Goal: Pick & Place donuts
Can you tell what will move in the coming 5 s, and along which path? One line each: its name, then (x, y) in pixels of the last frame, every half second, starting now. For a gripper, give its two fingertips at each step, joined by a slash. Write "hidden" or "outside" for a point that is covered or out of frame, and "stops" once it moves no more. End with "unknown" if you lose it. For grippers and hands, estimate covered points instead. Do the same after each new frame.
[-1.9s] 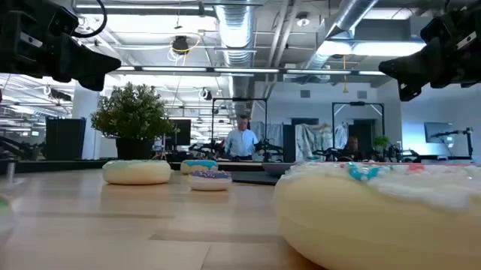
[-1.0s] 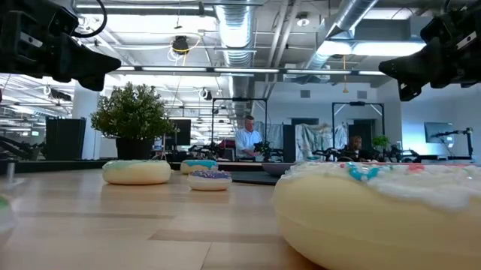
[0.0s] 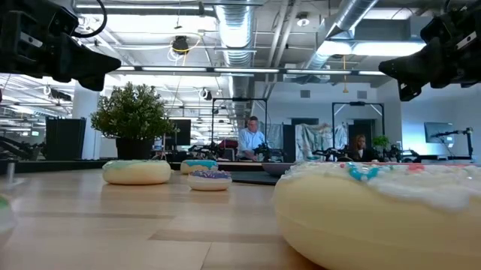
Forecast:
large mint-frosted donut: (137, 173) (137, 173) (137, 173) (137, 173) (137, 173) (137, 173) (137, 173) (140, 173) (140, 173) (140, 173) (146, 165)
robot's left gripper: (120, 66)/(120, 66) (119, 66)/(119, 66) (132, 75)/(126, 65) (133, 77)/(133, 59) (121, 97)/(127, 88) (132, 118)/(136, 113) (139, 153)/(136, 157) (146, 165)/(142, 170) (142, 171)/(139, 176) (144, 171)/(142, 175) (148, 168)/(147, 170)

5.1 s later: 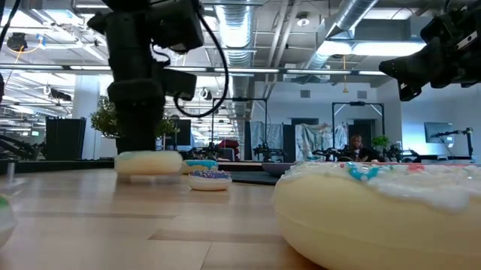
large mint-frosted donut: (148, 163) (232, 92) (292, 103) (311, 141) (322, 156) (323, 156) (323, 156) (321, 162) stops
robot's left gripper: (154, 164)/(153, 165) (232, 100)/(236, 95) (288, 109)/(294, 107) (312, 156)/(319, 157) (317, 154)/(324, 155) (315, 155)/(322, 155) (313, 157)/(321, 157) (310, 157)/(323, 157) (293, 126)/(305, 126) (284, 96)/(293, 93) (250, 96)/(256, 93)

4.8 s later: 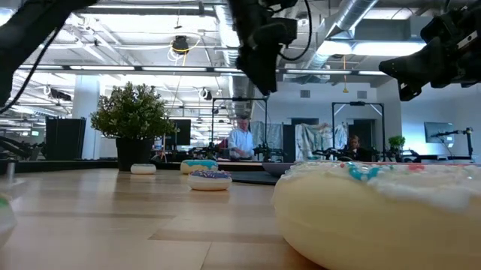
robot's left gripper: (266, 96)/(273, 94) (225, 81)/(228, 73) (169, 71)/(168, 66) (149, 67)/(142, 58) (149, 59)/(145, 49) (149, 61)/(145, 54) stops
robot's right gripper: (379, 69)/(379, 69) (379, 69)/(379, 69) (379, 69)/(379, 69) (373, 57)/(373, 57) (350, 30)/(348, 45) (369, 22)/(375, 41) outside outside outside outside outside

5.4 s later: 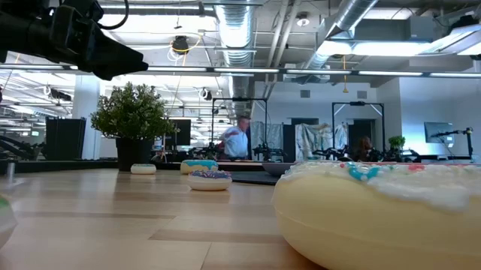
robot's right gripper: outside outside outside (357, 118)/(373, 126) (365, 165)/(381, 161) (379, 161)/(393, 156) outside outside outside outside outside

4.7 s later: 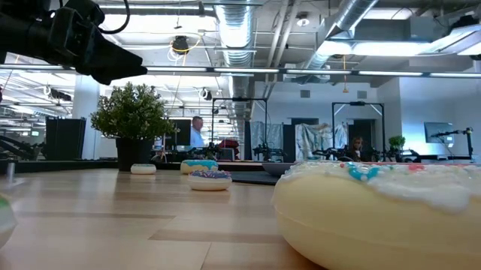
large tan donut: hidden hidden hidden (369, 88) (284, 127) (284, 151) (290, 157) (290, 157) (286, 164) stops
robot's left gripper: (148, 70)/(143, 61) (148, 70)/(143, 61) (148, 70)/(143, 61) (148, 70)/(143, 61) (148, 69)/(143, 62) (148, 70)/(143, 62) (148, 70)/(143, 62) (148, 70)/(143, 62) (148, 70)/(143, 62) (148, 70)/(143, 63) (149, 60)/(143, 50)
robot's right gripper: outside outside outside (332, 68)/(338, 74) (271, 115)/(277, 118) (275, 148)/(281, 149) (282, 153)/(288, 152) (280, 153)/(289, 152) (277, 151)/(292, 151) (284, 98)/(294, 102) (393, 51)/(398, 67)

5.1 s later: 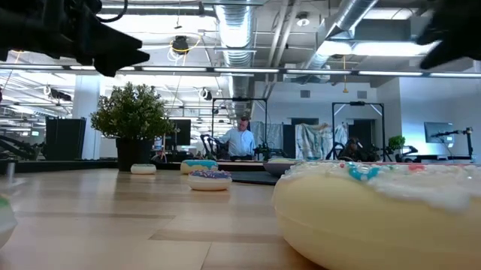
small purple sprinkled donut: (210, 181) (210, 181) (210, 181) (210, 181) (210, 181) (225, 166) (263, 130) (301, 95) (351, 125) (326, 164) hidden
robot's left gripper: (150, 56)/(142, 45) (178, 65)/(170, 55) (212, 95)/(197, 89) (219, 151)/(203, 156) (223, 163)/(212, 167) (220, 183)/(205, 192) (219, 183)/(207, 190) (286, 115)/(285, 110) (353, 132)/(360, 127) (324, 166)/(333, 166) (326, 137)/(338, 129)
robot's right gripper: (417, 50)/(419, 68) (423, 91)/(424, 101) (445, 63)/(434, 72) (414, 57)/(405, 67) (414, 51)/(405, 62) (417, 49)/(408, 61) (417, 49)/(407, 61) (417, 49)/(407, 61) (422, 41)/(411, 55) stops

